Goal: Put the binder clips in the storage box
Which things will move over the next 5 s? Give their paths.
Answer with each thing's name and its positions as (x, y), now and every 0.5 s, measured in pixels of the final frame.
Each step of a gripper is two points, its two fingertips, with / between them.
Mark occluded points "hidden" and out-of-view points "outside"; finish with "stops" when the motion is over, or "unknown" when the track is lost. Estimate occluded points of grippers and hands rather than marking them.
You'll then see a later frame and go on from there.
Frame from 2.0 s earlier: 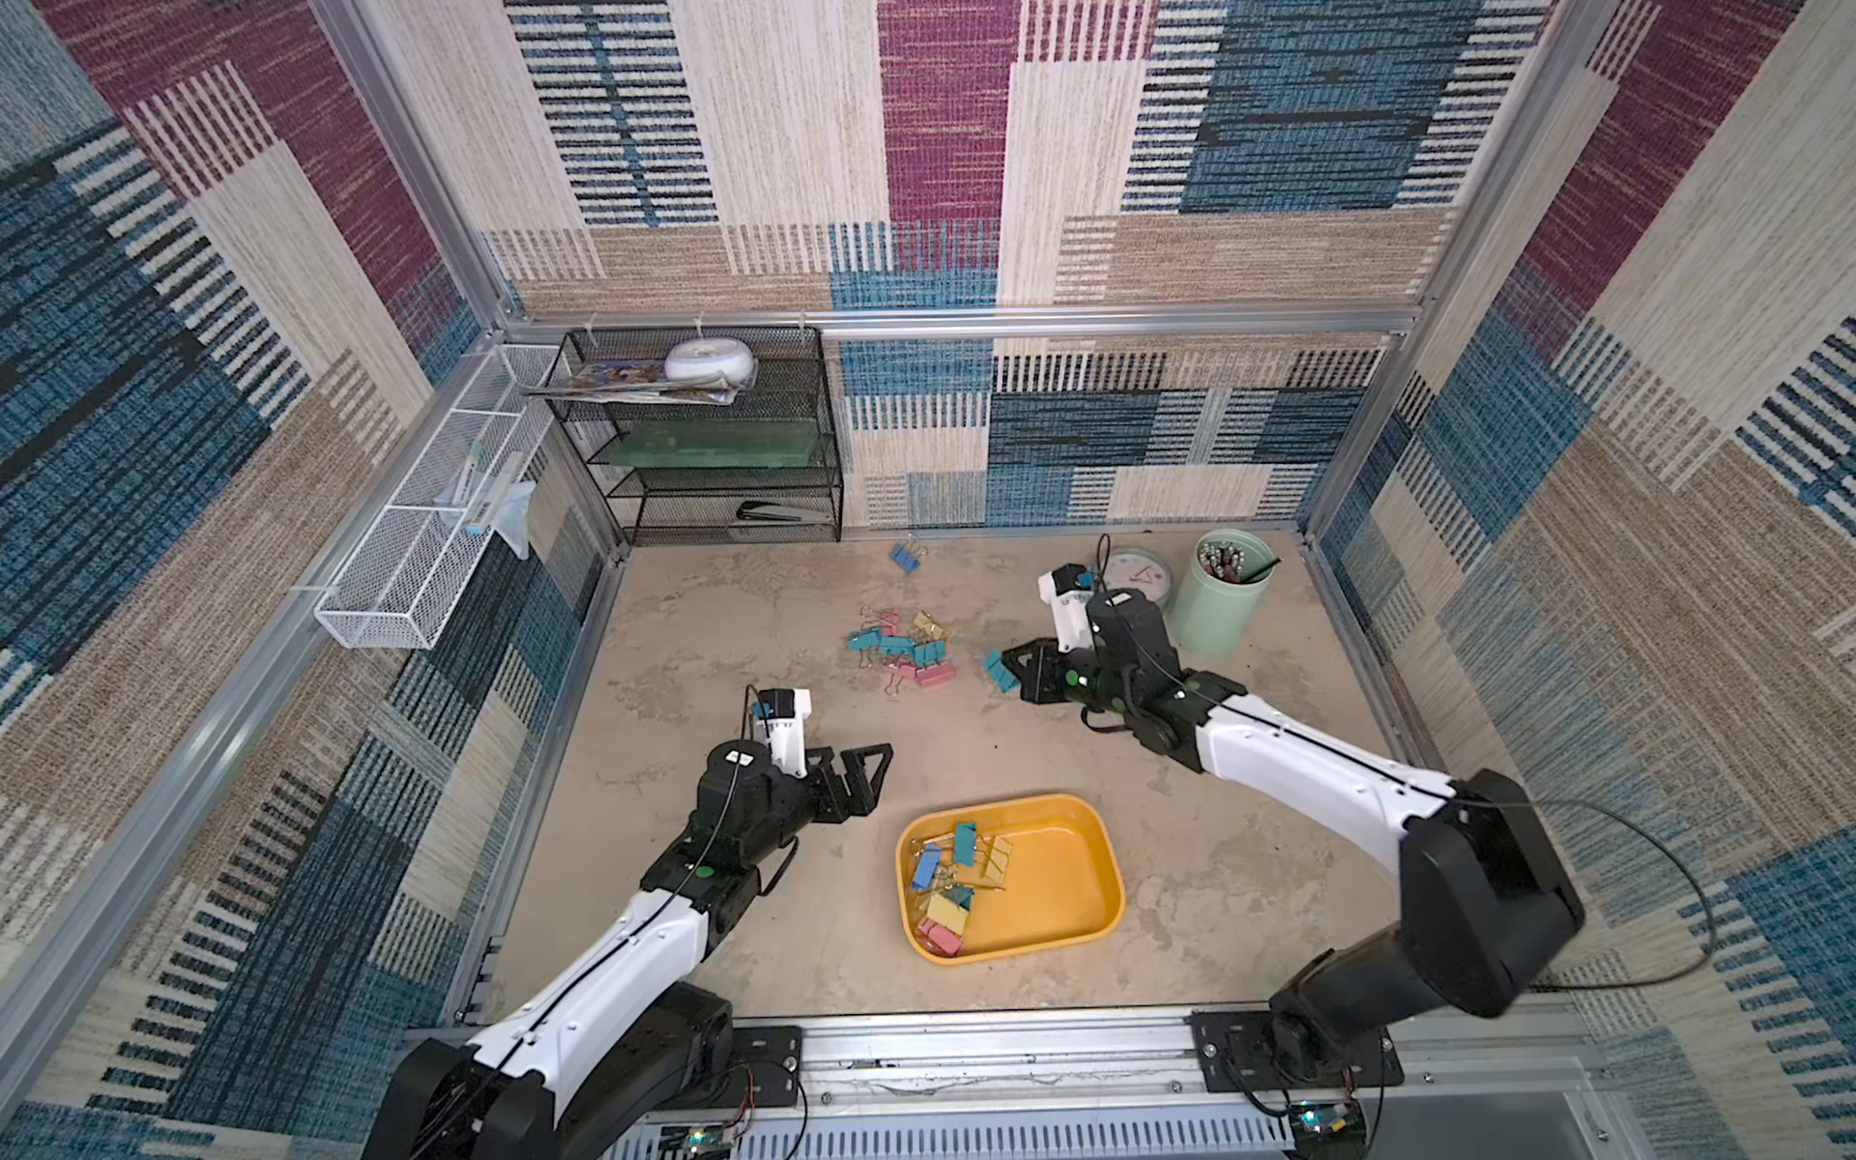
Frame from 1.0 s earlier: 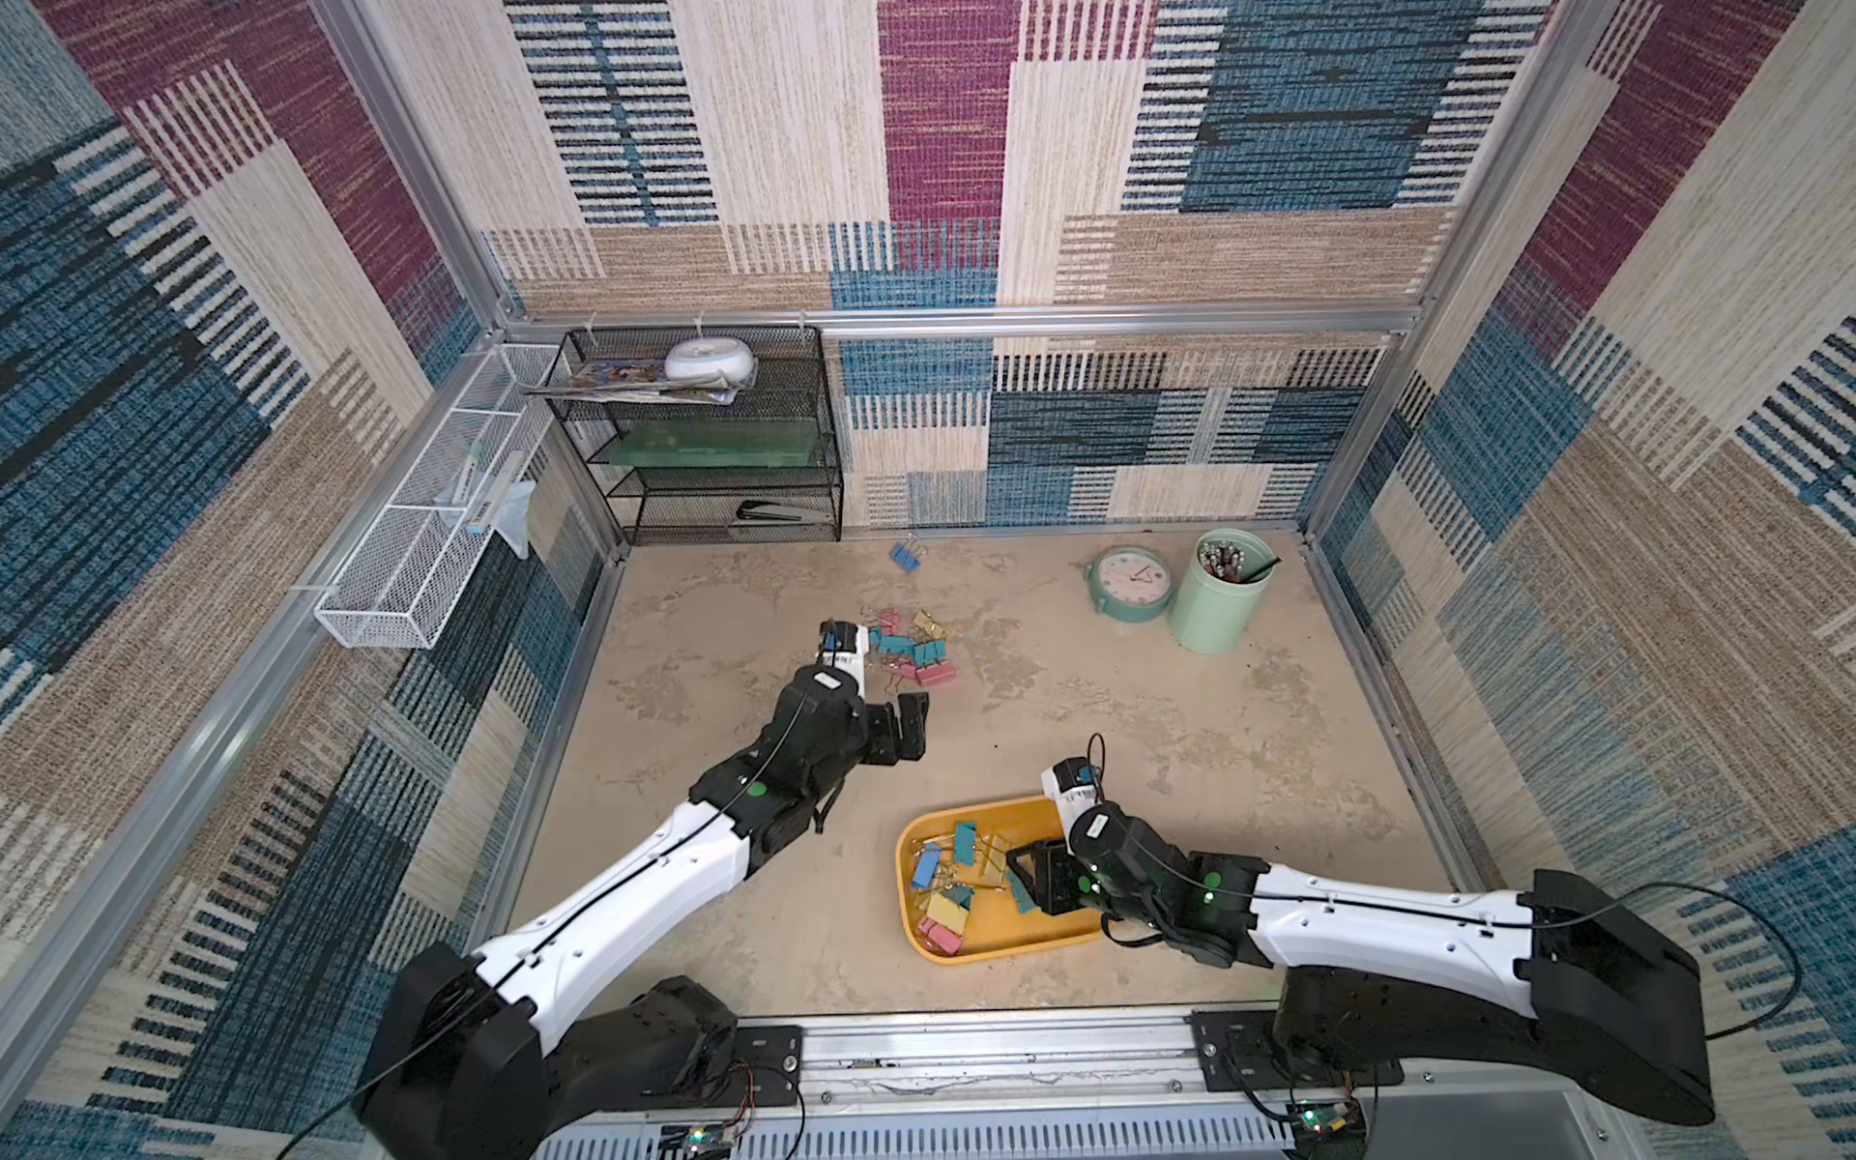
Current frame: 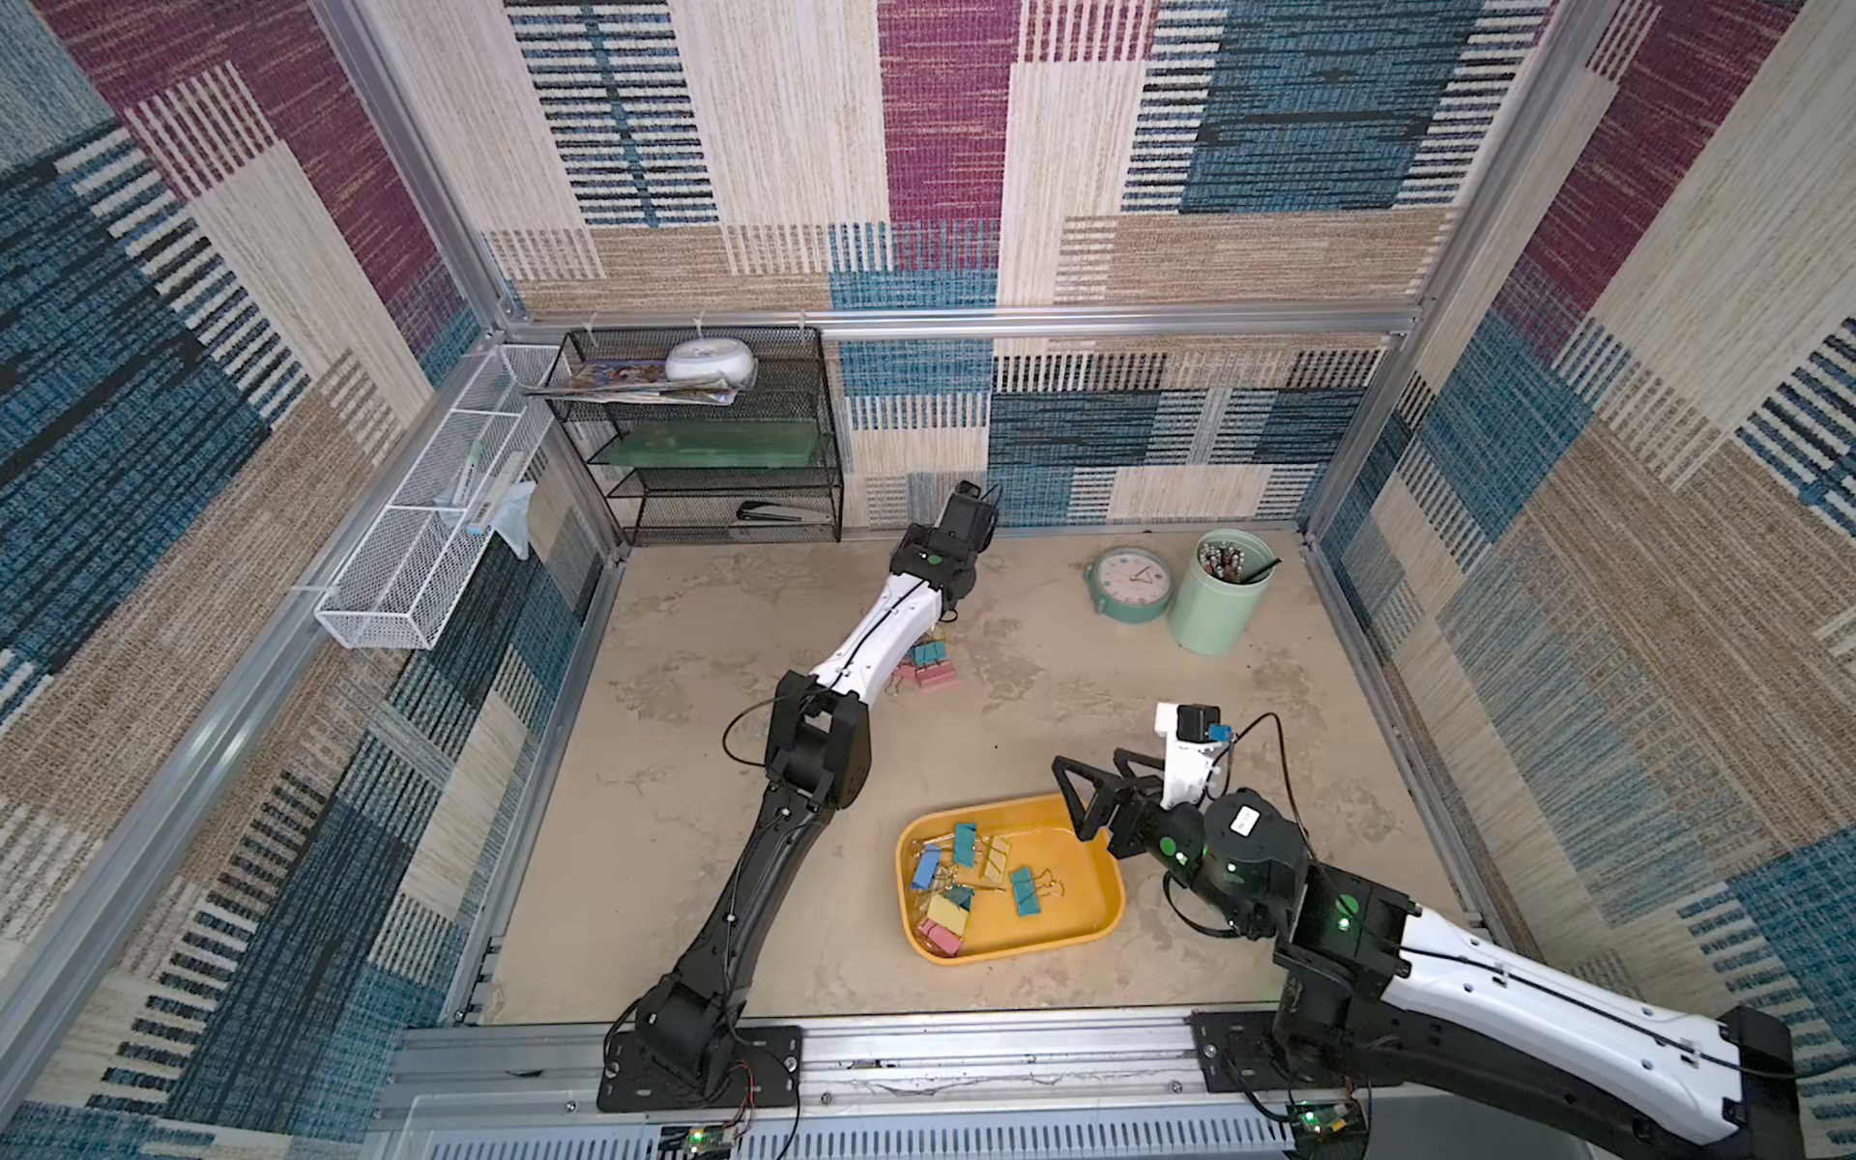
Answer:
blue binder clip: hidden hidden hidden hidden (983, 742) (984, 834) (988, 898) (998, 916) stops
robot's left gripper: (909, 541)/(941, 555) (906, 519)/(930, 536) (919, 532)/(921, 534) (966, 517)/(969, 519) (997, 607)/(1000, 609) (987, 819)/(990, 821) (1003, 834)/(1022, 846) (767, 715)/(800, 705) (774, 758)/(834, 736) stops
robot's right gripper: (1057, 762)/(1115, 755) (1058, 741)/(1120, 734) (1061, 735)/(1124, 727) (1079, 710)/(1133, 721) (1120, 721)/(1146, 746) (1134, 729)/(1154, 752) (1094, 736)/(1120, 751) (958, 680)/(1001, 682) (919, 628)/(960, 627) (931, 635)/(949, 636) (919, 620)/(935, 621)

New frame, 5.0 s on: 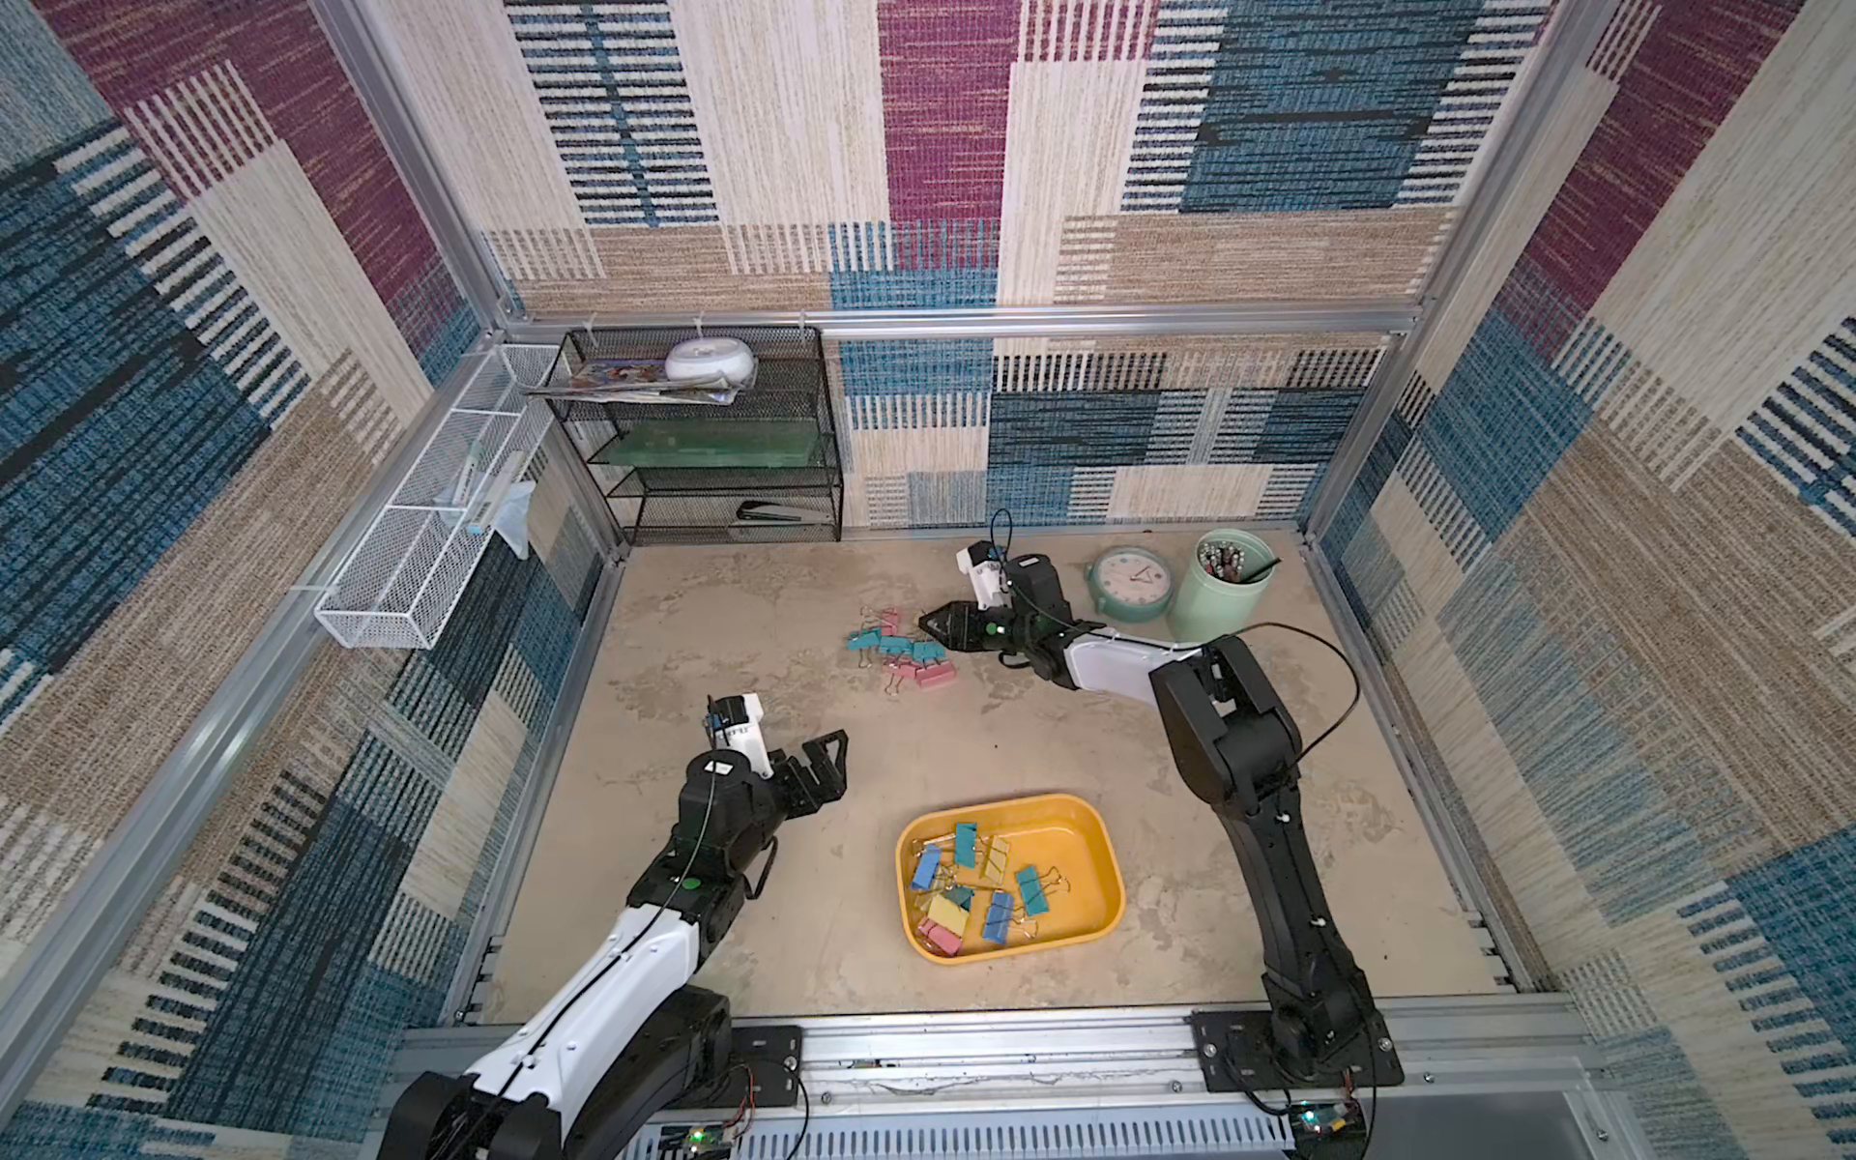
teal binder clip: (925, 652) (928, 652) (963, 676) (1006, 808) (1022, 860) stops
yellow binder clip: (925, 626) (925, 623) (928, 623) (928, 623) (928, 623) (928, 623) (928, 623) hidden hidden (1064, 792) (1061, 847)
robot's left gripper: (784, 753)/(844, 736) (790, 754)/(850, 738) (816, 742)/(875, 737) (885, 745)/(948, 770) (830, 742)/(902, 752) (791, 746)/(866, 749) (803, 744)/(878, 751) (805, 744)/(879, 752) (812, 742)/(885, 752) stops
robot's right gripper: (919, 621)/(935, 621) (929, 629)/(931, 629) (966, 649)/(968, 648) (1035, 811)/(1038, 811) (1005, 818)/(1030, 813) (966, 636)/(995, 631) (909, 606)/(935, 595) (933, 613)/(935, 612) (988, 635)/(991, 634) (1066, 769)/(1069, 768) (1066, 825)/(1069, 825)

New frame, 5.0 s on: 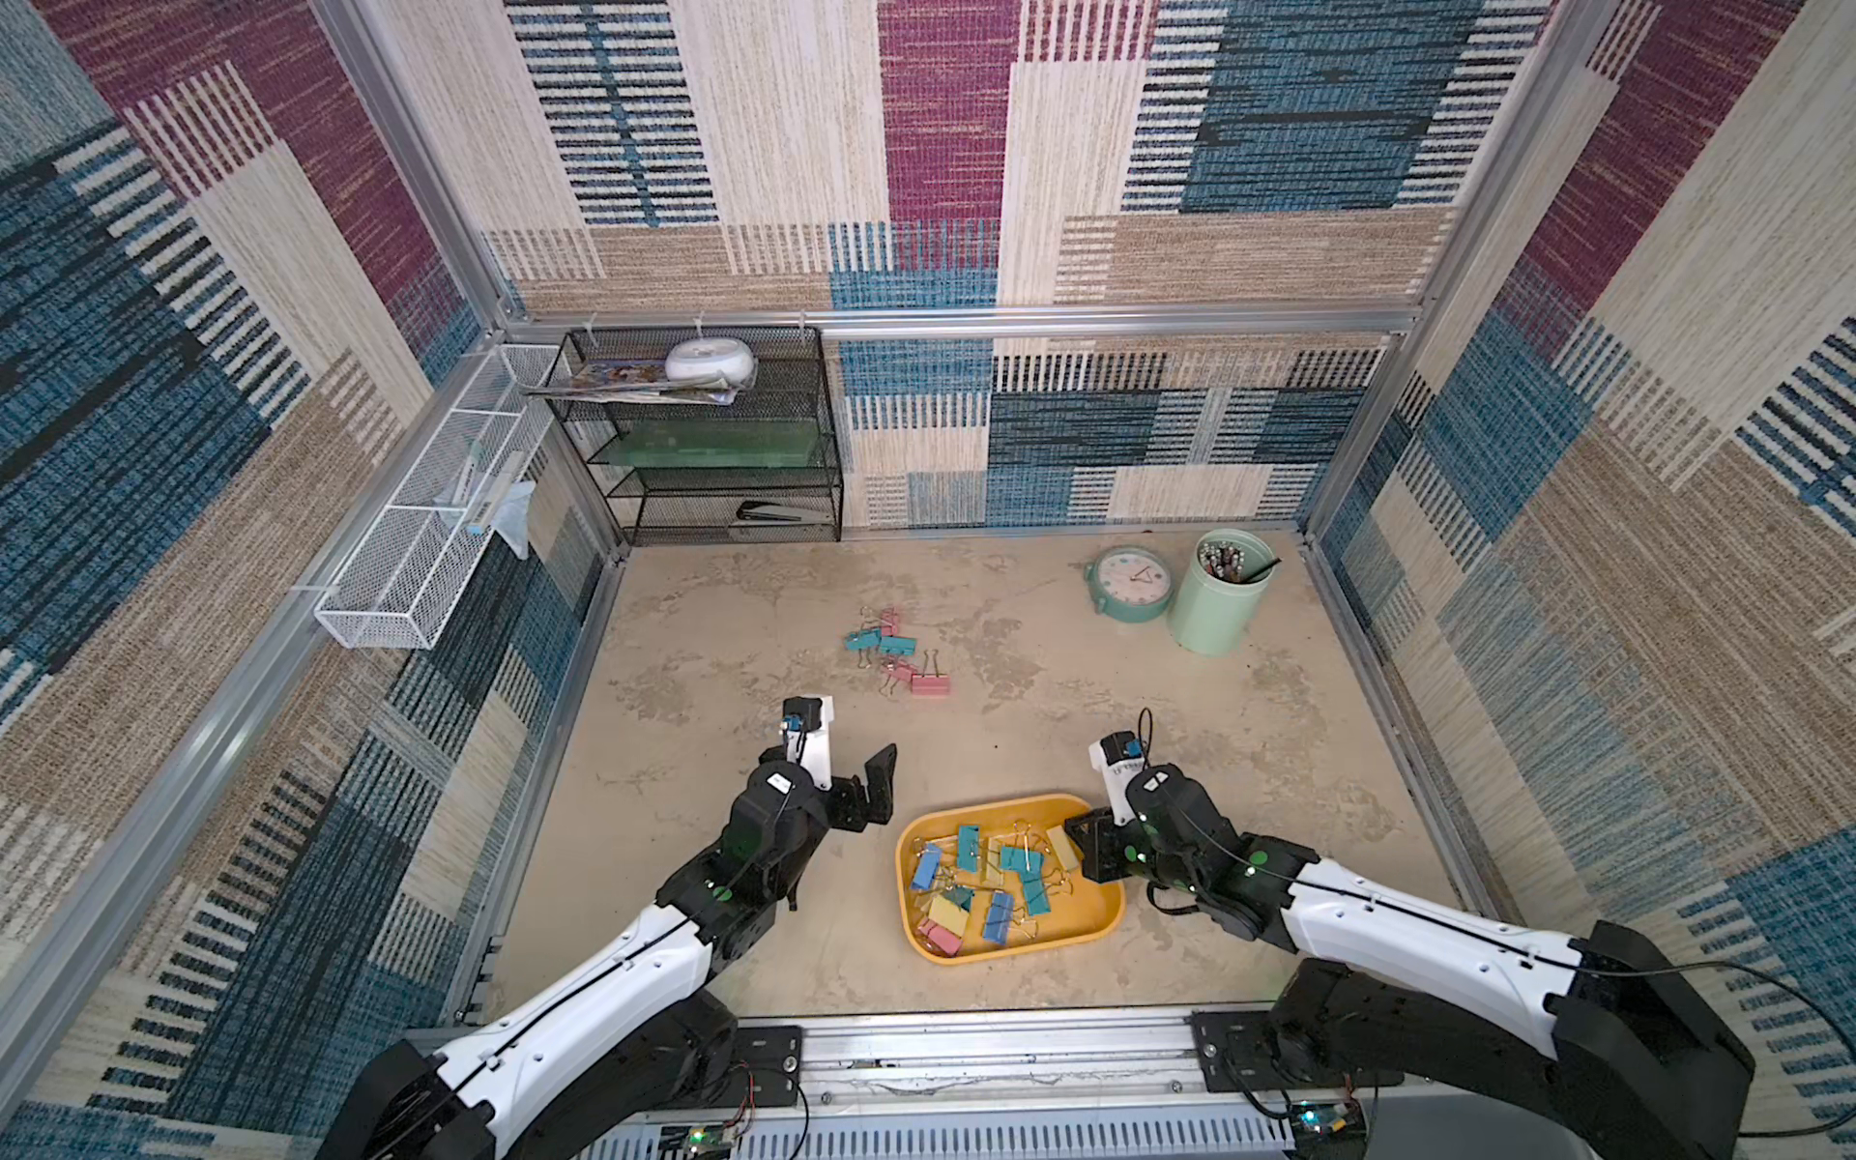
teal binder clip: (864, 638) (864, 638) (864, 638) (864, 638) (864, 640) (864, 646) hidden hidden (1001, 896) stops
robot's left gripper: (819, 739)/(893, 748) (793, 712)/(854, 694) (832, 653)/(861, 629) (848, 659)/(862, 622) (856, 642)/(856, 640) (836, 637)/(838, 635) (1008, 807)/(1011, 809) (1013, 892)/(1015, 895) (991, 808)/(1021, 834) (867, 654)/(900, 648) (851, 634)/(884, 610)
robot's right gripper: (1066, 825)/(1069, 825) (1053, 803)/(1079, 800) (1082, 787)/(1116, 781) (1075, 790)/(1111, 785) (1068, 785)/(1103, 781) (1077, 766)/(1130, 770) (1123, 744)/(1167, 765) (1128, 758)/(1167, 779) (1109, 756)/(1141, 766) (1067, 766)/(1100, 768) (1062, 751)/(1098, 753)

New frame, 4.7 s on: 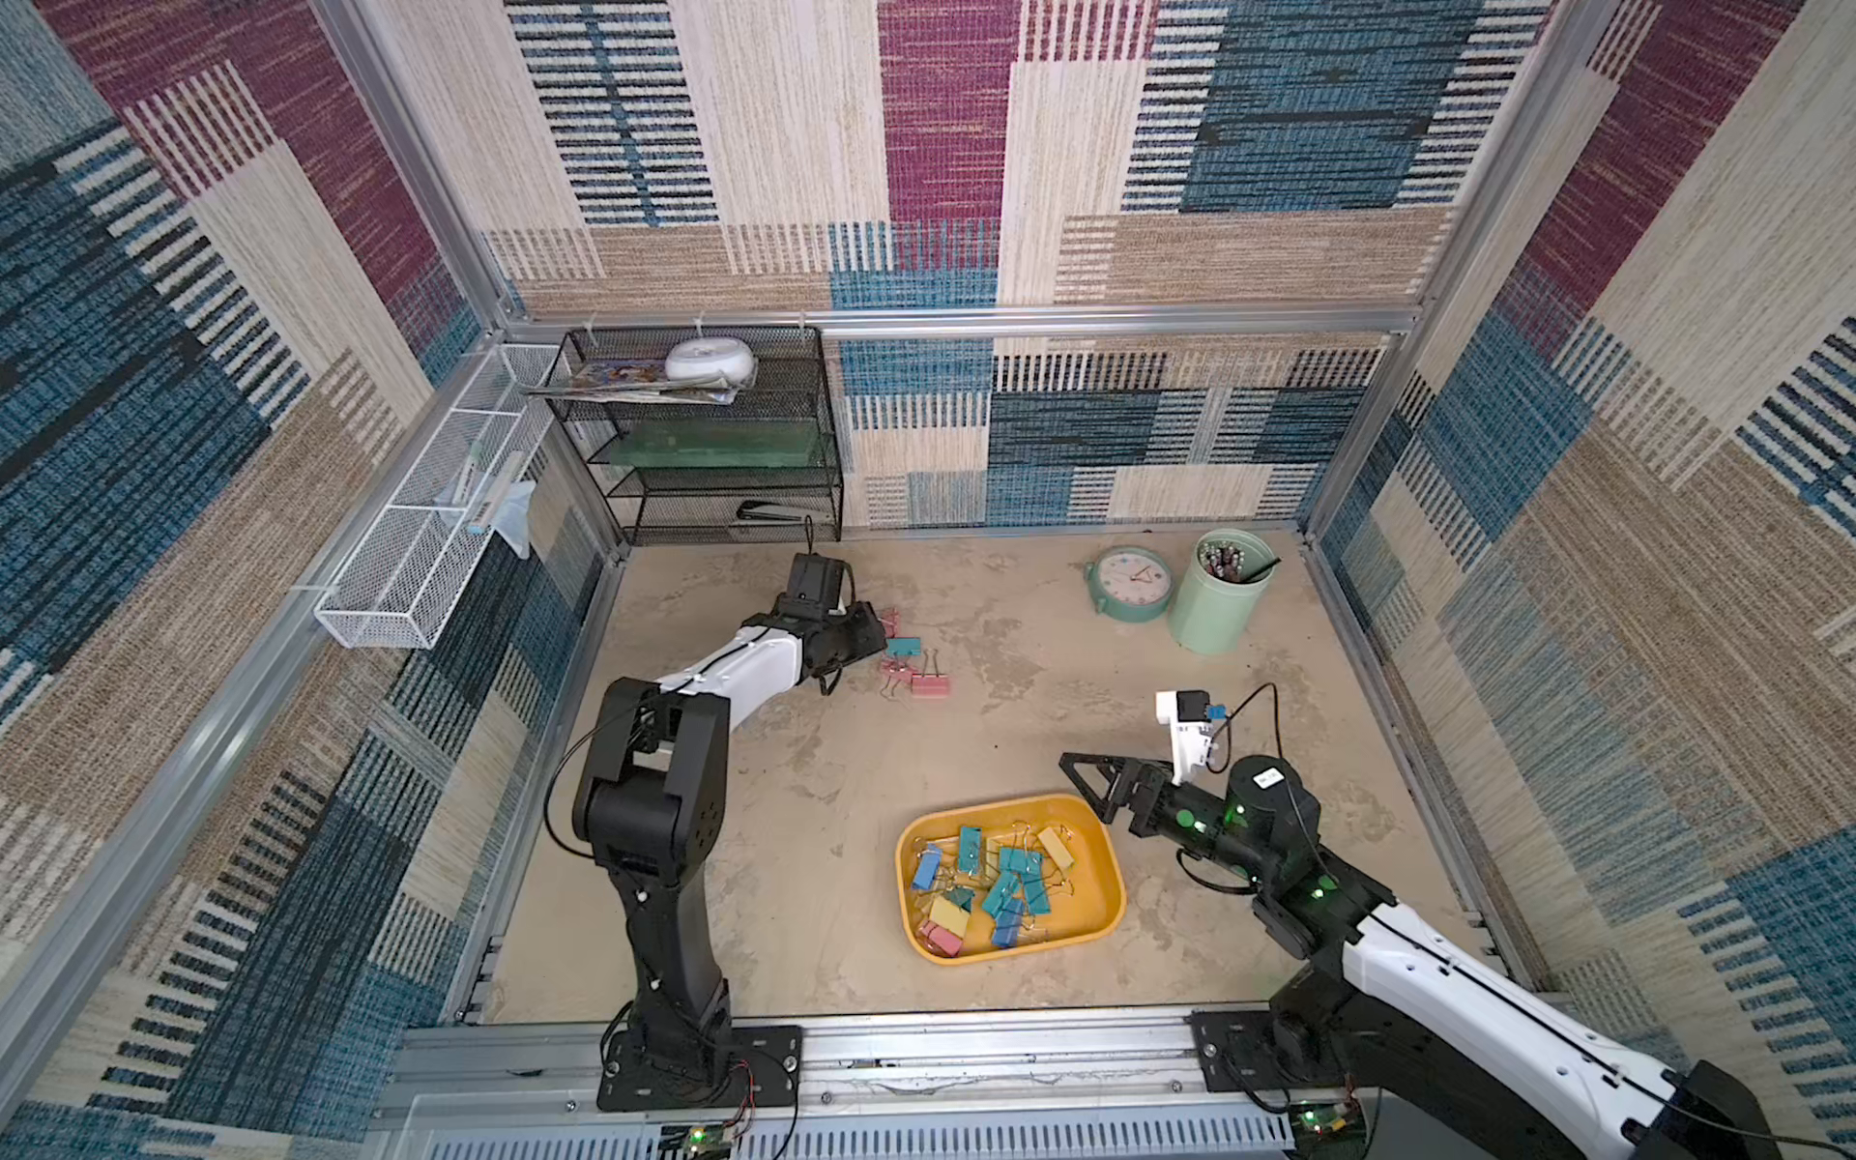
pink binder clip: (890, 621) (887, 622) (889, 632) (960, 701) hidden hidden (1064, 922) stops
pink binder clip: (899, 673) (899, 673) (899, 675) hidden (899, 679) (899, 679) hidden (899, 679) (900, 682) (911, 687) (965, 720)
robot's left gripper: (852, 644)/(885, 629) (868, 616)/(882, 605) (875, 617)/(877, 616) (943, 654)/(945, 654) (1080, 849)/(1082, 852) (1080, 902)/(1088, 912) (1023, 745)/(1050, 763) (862, 680)/(886, 667) (892, 672)/(905, 658) (882, 679)/(884, 677) (959, 724)/(962, 724)
robot's right gripper: (1063, 759)/(1097, 762) (1060, 746)/(1096, 747) (1060, 744)/(1097, 749) (1105, 729)/(1140, 750) (1142, 732)/(1171, 755) (1141, 745)/(1165, 766) (1124, 751)/(1140, 760) (1065, 761)/(1092, 766) (1065, 751)/(1096, 755) (1068, 751)/(1103, 756) (1096, 737)/(1137, 756)

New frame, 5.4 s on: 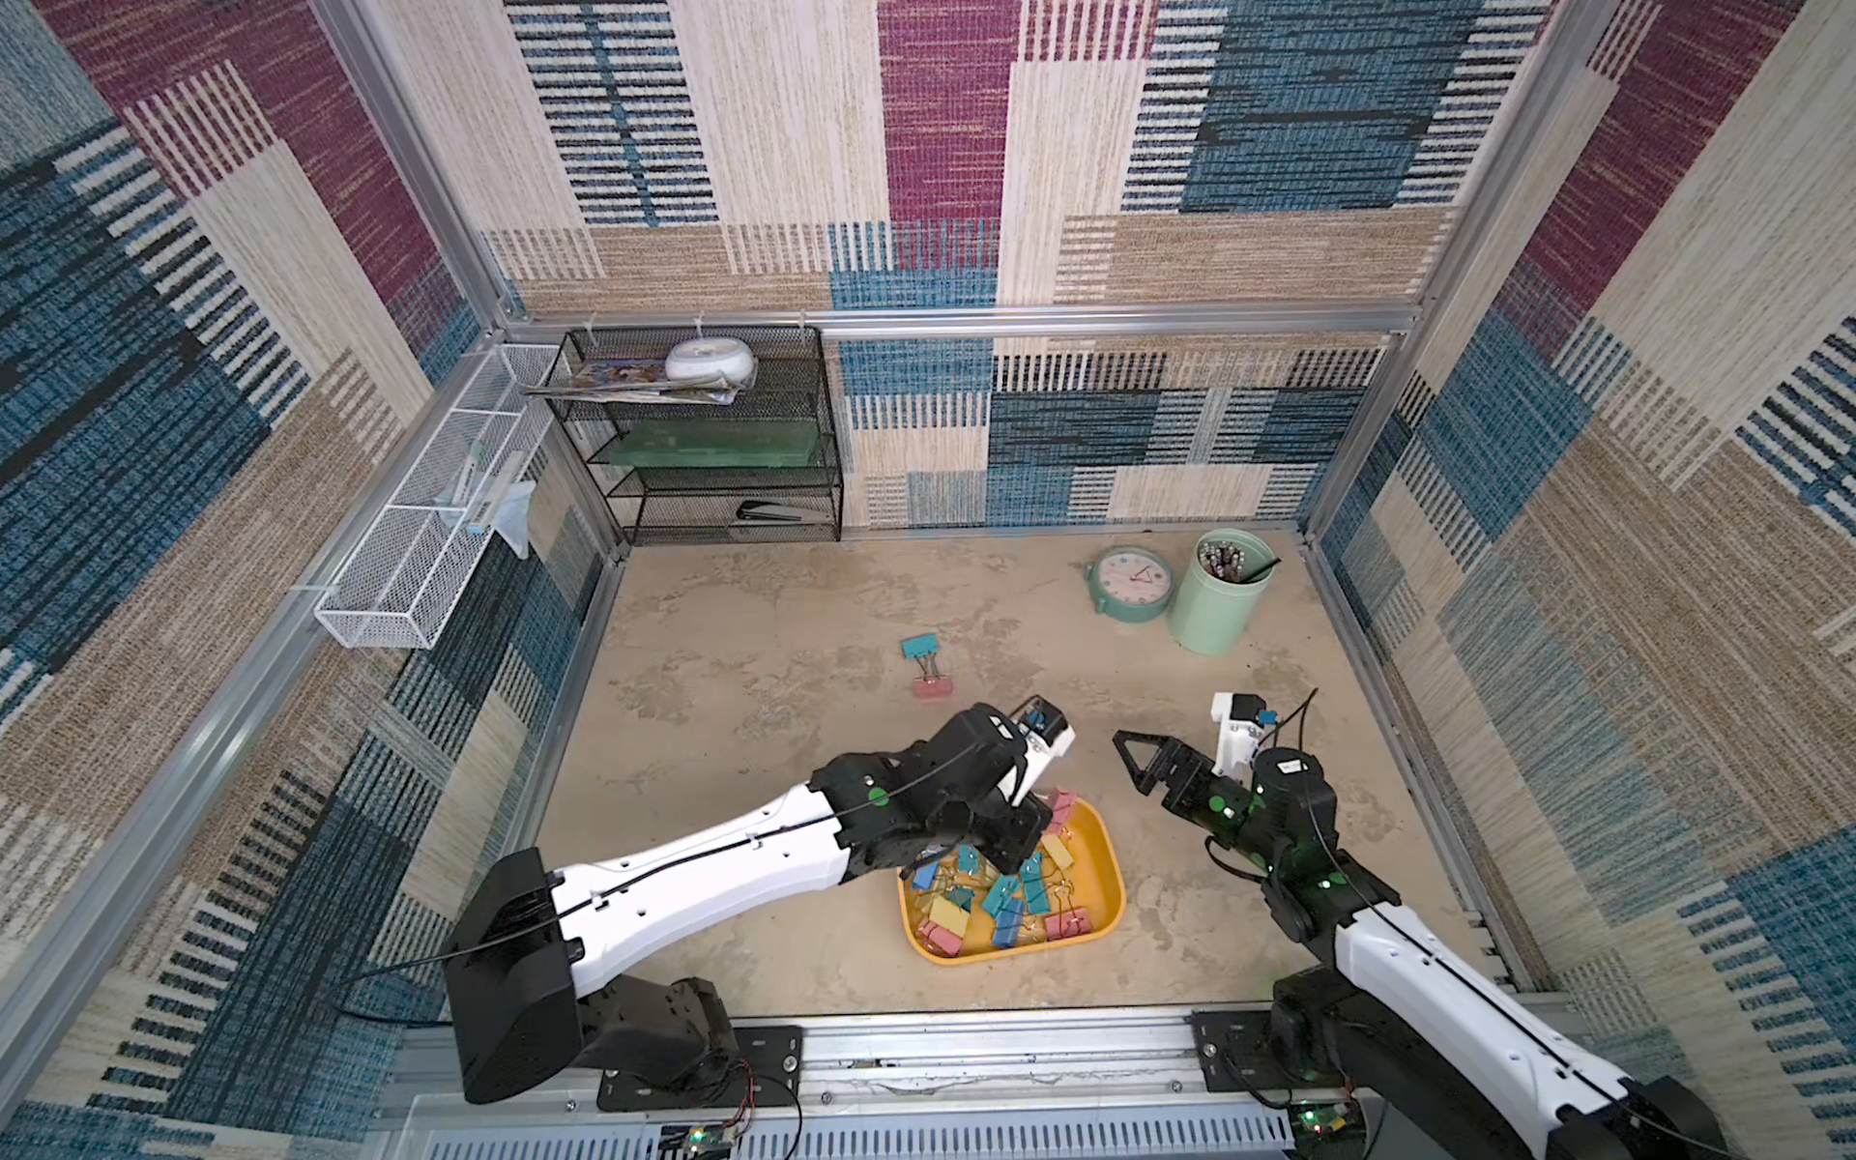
pink binder clip: (1058, 809) hidden (1087, 890) stops
teal binder clip: (919, 647) (919, 647) (919, 647) hidden hidden hidden hidden hidden hidden hidden (1044, 882)
robot's left gripper: (1045, 816)/(1048, 819) (1087, 889)/(1089, 892) (1079, 849)/(1101, 871) (955, 671)/(982, 675) (903, 632)/(962, 636) (889, 647)/(937, 647) (900, 647)/(931, 646) (892, 646)/(927, 643) (998, 738)/(1035, 750) (1042, 840)/(1079, 875) (971, 745)/(1030, 779)
robot's right gripper: (1117, 736)/(1156, 758) (1130, 740)/(1164, 764) (1130, 738)/(1159, 757) (1094, 749)/(1120, 759) (1087, 746)/(1117, 757) (1084, 738)/(1116, 747) (1082, 736)/(1115, 744) (1086, 738)/(1117, 750) (1126, 721)/(1150, 747) (1140, 746)/(1161, 765) (1088, 730)/(1116, 739)

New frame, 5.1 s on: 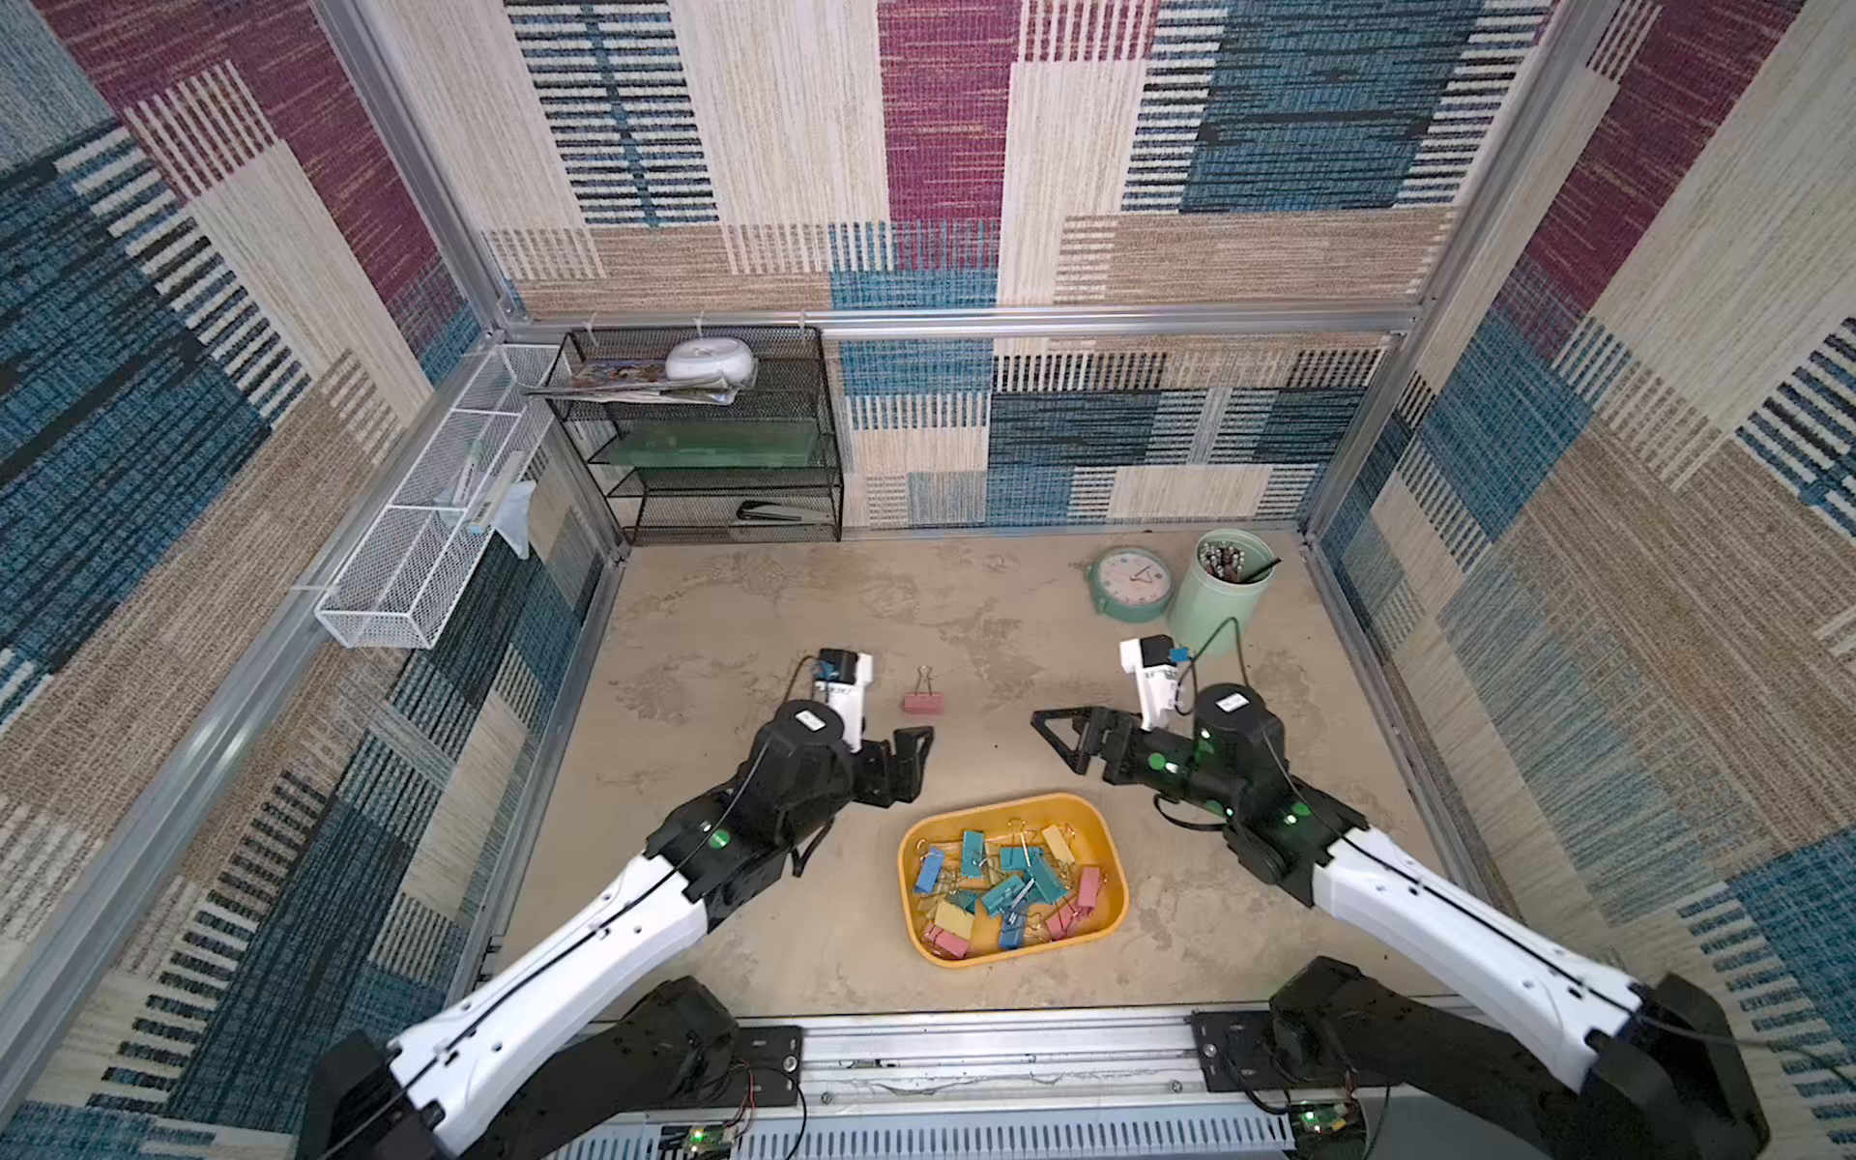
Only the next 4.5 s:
pink binder clip: (922, 699) hidden hidden hidden (1000, 785) (999, 827) (998, 868) stops
robot's left gripper: (865, 726)/(931, 736) (760, 784)/(834, 784) (794, 775)/(866, 789) (794, 772)/(866, 789) (837, 769)/(901, 809) (805, 766)/(876, 799) (796, 758)/(870, 788) (706, 749)/(793, 749) (674, 721)/(752, 713) (698, 703)/(770, 698)
robot's right gripper: (1034, 715)/(1073, 720) (901, 682)/(967, 681) (899, 701)/(939, 698) (927, 695)/(962, 693) (980, 810)/(1012, 794) (952, 865)/(984, 843) (964, 843)/(1023, 807) (1181, 706)/(1265, 721) (1226, 676)/(1306, 694) (1227, 678)/(1304, 691)

